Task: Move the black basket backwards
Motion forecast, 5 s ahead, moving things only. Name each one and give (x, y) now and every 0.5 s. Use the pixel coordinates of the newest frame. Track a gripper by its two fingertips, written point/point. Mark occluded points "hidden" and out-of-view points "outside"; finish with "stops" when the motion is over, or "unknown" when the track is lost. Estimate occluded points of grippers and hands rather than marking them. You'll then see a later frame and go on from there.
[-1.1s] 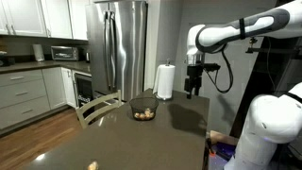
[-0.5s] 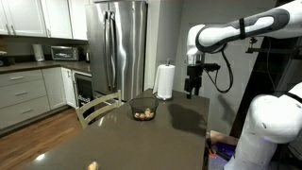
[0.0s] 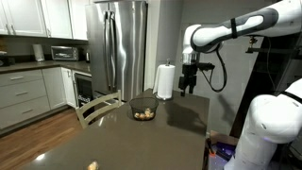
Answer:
black wire mesh basket: (144, 109) (144, 109) (144, 109) (144, 109) (144, 109) (143, 109) (142, 109) (140, 112) (138, 119) (139, 129) (143, 137)
gripper: (191, 94)/(183, 96) (177, 93)/(169, 94) (166, 95)/(157, 97) (162, 98)/(153, 100) (161, 102)/(151, 102) (157, 107)/(150, 107) (155, 108)/(153, 108) (153, 109)/(152, 109) (149, 114)/(148, 114) (147, 121)/(146, 121) (148, 130)/(148, 131)

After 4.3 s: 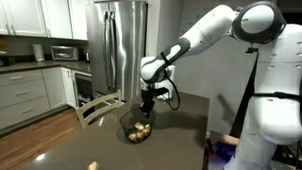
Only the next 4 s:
black wire mesh basket: (137, 125) (141, 133) (145, 141) (149, 149) (149, 152) stops
gripper: (148, 117)/(147, 118) (147, 126)/(146, 126) (149, 133)/(149, 134) (148, 136)/(148, 137) (146, 139)/(146, 140) (146, 141)/(146, 145) (145, 138)/(146, 148) (145, 136)/(147, 149) (144, 130)/(147, 143)

